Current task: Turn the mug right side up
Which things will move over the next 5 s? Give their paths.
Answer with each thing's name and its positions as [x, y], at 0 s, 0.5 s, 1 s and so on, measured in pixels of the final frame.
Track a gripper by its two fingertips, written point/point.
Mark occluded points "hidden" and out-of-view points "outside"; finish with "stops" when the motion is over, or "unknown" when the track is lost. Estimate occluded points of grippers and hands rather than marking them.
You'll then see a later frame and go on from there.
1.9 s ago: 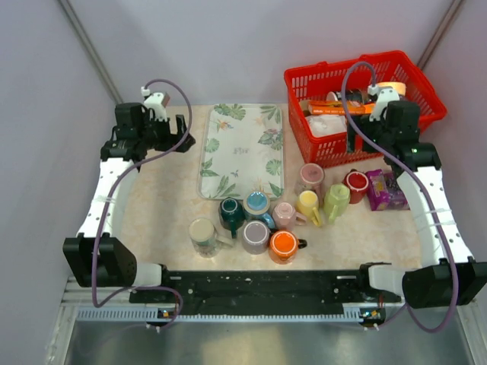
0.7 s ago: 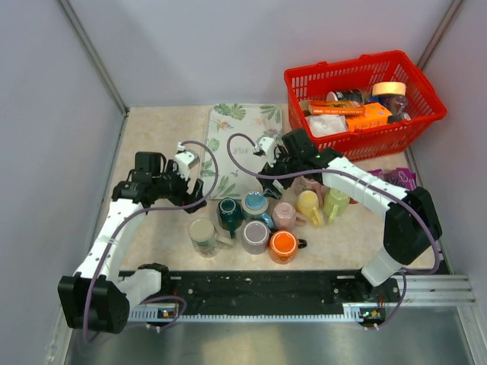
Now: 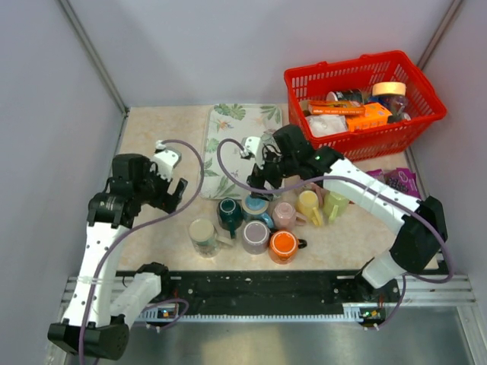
cream patterned mug: [205, 237] [205, 237] [205, 237] [202, 238] [192, 238] [175, 193] [192, 139] [194, 132] [197, 127] [197, 123] [188, 131]
robot's left gripper: [155, 184]/[180, 198] [118, 193]/[148, 184] [121, 199]/[149, 186] [104, 205]/[133, 188] [96, 204]/[126, 186] [92, 168]/[126, 156] [150, 146]/[168, 136] [173, 132]/[172, 114] [176, 132]/[175, 113] [186, 138]/[184, 123] [185, 123]/[184, 117]
robot's right gripper: [251, 196]/[257, 173] [229, 219]/[229, 193] [221, 248]/[220, 225] [214, 249]/[217, 232] [213, 245]/[214, 241] [194, 209]/[195, 205] [203, 160]/[205, 158] [203, 153]/[205, 151] [204, 151]/[205, 149] [203, 147]/[205, 146] [202, 144]/[204, 143]

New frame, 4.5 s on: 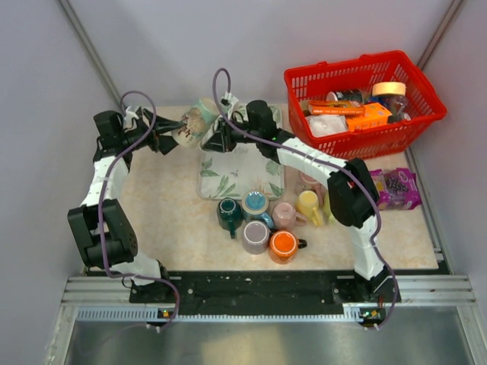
cream patterned mug: [197, 123] [187, 131] [177, 140] [167, 148] [150, 170] [156, 167] [156, 167] [158, 165] [163, 161] [166, 158] [170, 156]
robot's left gripper: [185, 137]/[184, 123] [186, 123]/[184, 116] [188, 120]/[188, 119] [168, 139]/[169, 138] [155, 166]/[157, 166] [152, 156]/[166, 153] [124, 156]/[144, 157] [138, 183]/[146, 184] [139, 175]/[147, 176] [137, 168]/[154, 174] [154, 166]/[157, 168]
robot's right gripper: [202, 147]/[204, 146] [202, 144]/[204, 143] [202, 159]/[208, 154] [230, 153]/[240, 144] [248, 163]/[260, 150] [252, 166]/[264, 153] [256, 167]/[269, 153] [258, 170]/[270, 156] [260, 174]/[272, 160] stops

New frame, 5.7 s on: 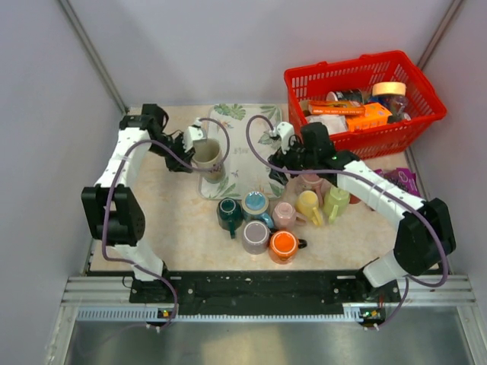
cream patterned mug: [208, 160] [212, 173] stops
dark green mug: [231, 215] [231, 215] [231, 215] [231, 215] [231, 215] [231, 215] [227, 216] [219, 217] [214, 218] stops
robot's left gripper: [190, 167]/[191, 171] [195, 175]/[195, 179] [193, 161]/[194, 180] [155, 131]/[176, 152] [177, 192]/[199, 202] [161, 200]/[184, 196] [152, 191]/[175, 189] [148, 186]/[169, 181] [148, 186]/[169, 181] [149, 190]/[169, 184] [148, 190]/[169, 185]
robot's right gripper: [271, 175]/[283, 160] [280, 172]/[294, 157] [280, 173]/[293, 157] [279, 176]/[297, 156] [258, 198]/[265, 172] [244, 211]/[238, 186] [243, 222]/[231, 199] [230, 218]/[220, 199] [211, 221]/[212, 200] [221, 223]/[209, 199] [218, 224]/[204, 205]

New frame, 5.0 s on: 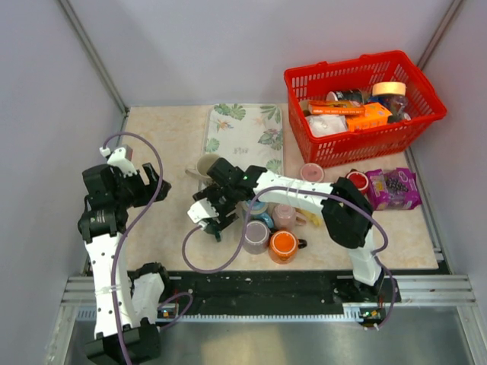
dark green mug: [212, 220] [210, 220] [209, 220] [209, 220] [211, 219] [217, 195] [224, 171] [227, 159] [227, 164] [225, 182] [222, 214]
robot's left gripper: [148, 190]/[169, 185] [148, 190]/[170, 185] [163, 201]/[181, 212] [189, 219]/[196, 235] [197, 226]/[200, 234] [193, 232]/[194, 235] [209, 195]/[211, 197] [224, 172]/[225, 171] [226, 173]/[226, 171] [190, 170]/[203, 178] [120, 182]/[151, 188]
robot's right gripper: [218, 224]/[204, 205] [210, 225]/[214, 200] [221, 204]/[226, 176] [258, 185]/[268, 155] [265, 176]/[278, 149] [265, 178]/[275, 151] [266, 177]/[274, 148] [246, 174]/[251, 148] [241, 158]/[242, 153] [245, 172]/[245, 171] [224, 198]/[224, 197]

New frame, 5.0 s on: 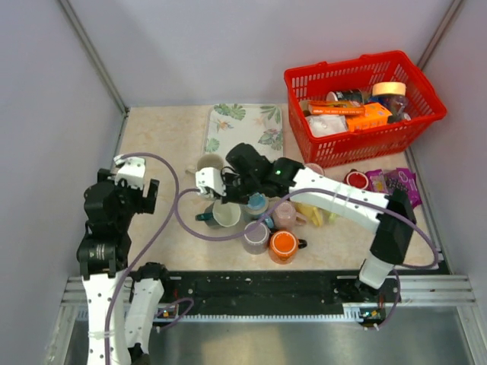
dark green mug: [222, 214] [222, 226] [217, 226] [213, 226] [214, 220] [217, 188] [220, 155] [209, 133] [208, 138] [211, 148] [208, 149]
robot's left gripper: [119, 182]/[150, 188] [97, 201]/[130, 203] [152, 204]/[172, 225] [183, 223]/[191, 243] [195, 226]/[200, 240] [203, 231]/[203, 235] [205, 163]/[205, 167] [195, 128]/[196, 131] [198, 143]/[198, 146] [199, 154]/[199, 157] [197, 150]/[197, 161]
robot's right gripper: [224, 199]/[224, 197] [225, 214]/[225, 213] [222, 213]/[219, 199] [259, 190]/[263, 159] [267, 100]/[294, 81] [276, 73]/[304, 60] [283, 87]/[311, 74] [293, 96]/[321, 85] [297, 108]/[323, 97] [289, 117]/[312, 105] [282, 90]/[305, 81]

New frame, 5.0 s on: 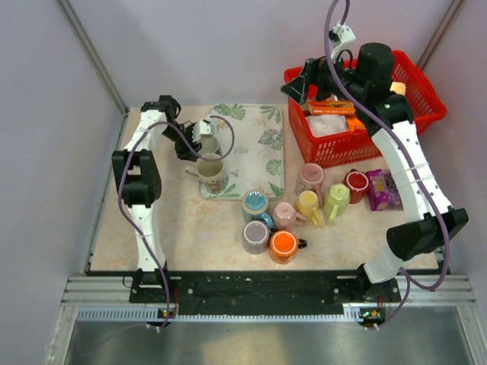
light blue mug: [257, 208] [257, 208] [257, 208] [252, 209] [240, 216] [218, 227] [204, 230] stops
lavender mug: [256, 237] [256, 237] [256, 237] [256, 237] [254, 241] [252, 246] stops
robot's left gripper: [196, 149]/[196, 161] [160, 106]/[177, 124] [136, 72]/[160, 63] [85, 11]/outside [78, 5]/outside [78, 4]/outside [78, 3]/outside [101, 37]/[105, 18] [145, 147]/[172, 155] [156, 222]/[176, 240] [168, 230]/[182, 252]
robot's right gripper: [282, 87]/[305, 78] [292, 94]/[313, 88] [266, 168]/[280, 148] [265, 215]/[268, 191] [249, 219]/[249, 201] [229, 233]/[228, 214] [210, 234]/[208, 214] [218, 230]/[218, 201] [247, 199]/[258, 172] [236, 216]/[238, 195] [227, 232]/[224, 215]

